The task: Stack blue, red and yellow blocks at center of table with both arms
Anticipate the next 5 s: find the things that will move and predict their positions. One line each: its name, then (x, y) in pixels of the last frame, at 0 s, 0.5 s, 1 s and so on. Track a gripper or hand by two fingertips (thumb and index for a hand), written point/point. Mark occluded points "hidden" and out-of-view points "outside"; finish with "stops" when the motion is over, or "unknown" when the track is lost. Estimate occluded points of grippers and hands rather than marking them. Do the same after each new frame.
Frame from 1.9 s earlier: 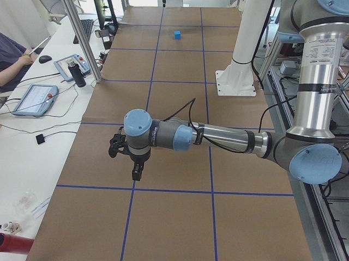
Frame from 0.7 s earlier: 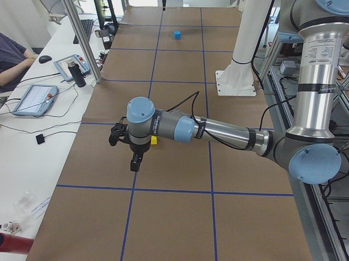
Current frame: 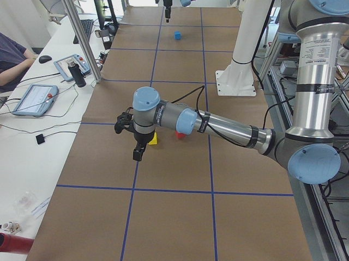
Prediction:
blue block: (177, 35) (177, 35) (177, 35) (176, 35) (173, 35) (165, 38) (163, 49) (164, 63) (166, 77) stops
robot's left gripper: (139, 159)/(147, 143) (138, 157)/(146, 141) (137, 156)/(146, 140) (138, 156)/(146, 140) (138, 156)/(146, 140) (138, 156)/(146, 140) (138, 155)/(146, 139) (139, 155)/(147, 139) (139, 156)/(147, 140) (137, 155)/(145, 139) (140, 137)/(144, 123)
robot's right gripper: (168, 23)/(169, 19) (175, 30)/(175, 26) (178, 35)/(177, 30) (179, 36)/(177, 31) (177, 36)/(176, 33) (165, 37)/(164, 34) (163, 56)/(163, 52) (167, 74)/(167, 69) (167, 80)/(168, 76) (166, 80)/(167, 73) (157, 67)/(160, 61)

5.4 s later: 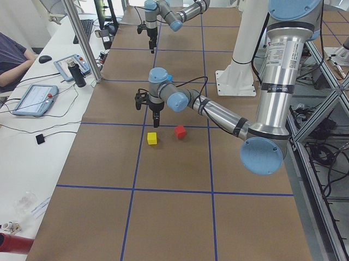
red block: (180, 132) (180, 132) (180, 132) (180, 131) (180, 131) (175, 116) (170, 94) (164, 73) (166, 73) stops
person's hand: (36, 56)/(38, 58) (36, 56)/(38, 58) (36, 56)/(38, 58) (36, 56)/(38, 58) (36, 56)/(38, 58) (35, 56)/(37, 58) (34, 57)/(36, 60) (32, 57)/(34, 61) (29, 59)/(29, 65) (26, 61)/(25, 69) (26, 61)/(25, 69)
robot's left gripper: (155, 127)/(155, 114) (173, 131)/(171, 119) (178, 135)/(176, 124) (180, 136)/(178, 124) (180, 135)/(179, 128) (179, 122)/(178, 116) (171, 89)/(171, 84) (163, 76)/(165, 72) (163, 77)/(166, 72) (167, 76)/(170, 72) (167, 75)/(170, 71)
robot's right gripper: (153, 54)/(155, 48) (153, 46)/(154, 40) stops

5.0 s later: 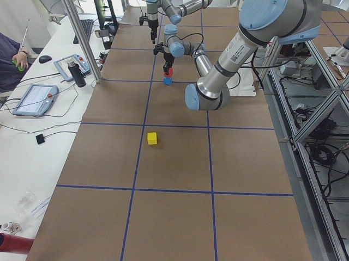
person's hand: (26, 61)/(25, 69) (26, 61)/(25, 69) (26, 61)/(25, 69) (26, 61)/(24, 69) (25, 60)/(23, 68) (24, 59)/(22, 67) (23, 58)/(20, 66) (22, 57)/(18, 65) (20, 56)/(16, 64) (22, 58)/(21, 65) (23, 60)/(25, 67)
robot's left gripper: (167, 75)/(170, 71) (167, 75)/(169, 71) (167, 76)/(169, 72) (166, 76)/(169, 71) (165, 75)/(169, 68) (157, 72)/(161, 63) (152, 99)/(154, 88) (150, 126)/(152, 115) (149, 138)/(151, 126) (148, 142)/(150, 130) (150, 144)/(152, 133)

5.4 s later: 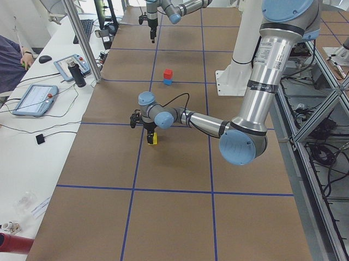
yellow block: (152, 138) (148, 122) (145, 105) (153, 91) (160, 76) (166, 65) (166, 67) (167, 68) stops
robot's left gripper: (151, 144)/(153, 133) (150, 139)/(151, 132) (143, 107)/(145, 101) (151, 76)/(153, 70) (165, 67)/(166, 62) (166, 68)/(167, 64) (165, 70)/(167, 66) (166, 72)/(167, 67) (166, 71)/(168, 67) (168, 73)/(171, 67) (167, 71)/(171, 63)
robot's right gripper: (154, 43)/(155, 38) (154, 43)/(155, 37) (154, 43)/(155, 37) (153, 42)/(154, 36) (153, 31)/(154, 26) (155, 21)/(156, 16) (157, 14)/(158, 10) stops

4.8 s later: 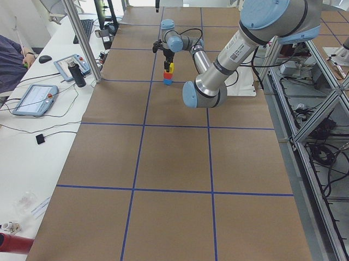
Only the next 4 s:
robot's left gripper: (168, 73)/(171, 65) (162, 68)/(166, 59) (152, 99)/(157, 89) (135, 153)/(143, 139) (128, 192)/(139, 174) (128, 190)/(135, 171) (133, 184)/(138, 165) stops
robot's right gripper: (158, 12)/(158, 8) (158, 10)/(158, 6) (163, 6)/(164, 2) (167, 4)/outside (168, 3)/outside (169, 2)/outside stops

